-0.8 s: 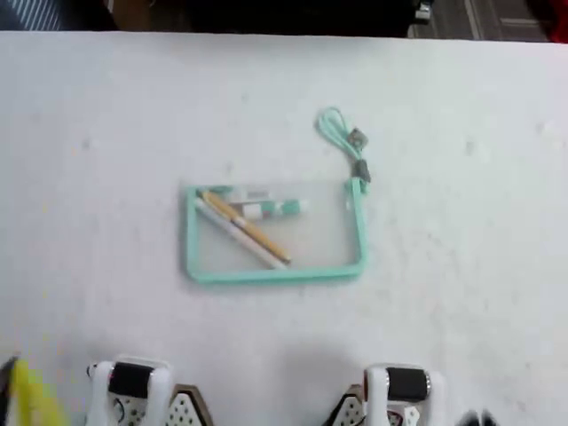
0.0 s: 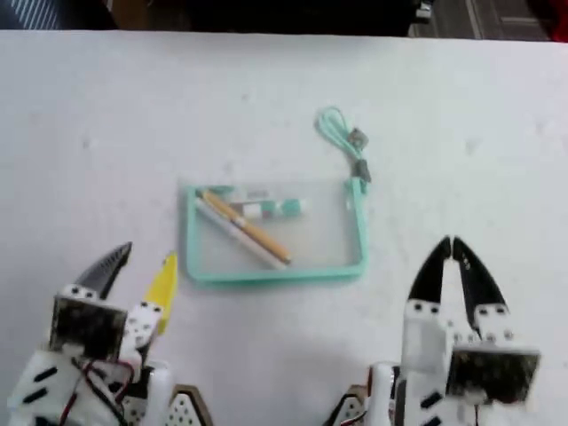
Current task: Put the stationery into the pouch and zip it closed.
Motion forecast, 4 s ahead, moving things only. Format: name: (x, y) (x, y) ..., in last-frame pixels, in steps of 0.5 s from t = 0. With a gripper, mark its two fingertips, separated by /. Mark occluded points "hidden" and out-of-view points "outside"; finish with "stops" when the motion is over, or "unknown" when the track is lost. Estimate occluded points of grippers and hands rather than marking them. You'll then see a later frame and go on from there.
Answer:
left gripper: (130, 242)/(173, 252) (138, 256)/(172, 263) (145, 269)/(171, 275) (148, 294)/(166, 298) (144, 308)/(160, 311) stops
right gripper: (447, 236)/(456, 236) (416, 242)/(424, 242) (384, 248)/(392, 248) (364, 276)/(372, 275) (369, 295)/(377, 294) stops

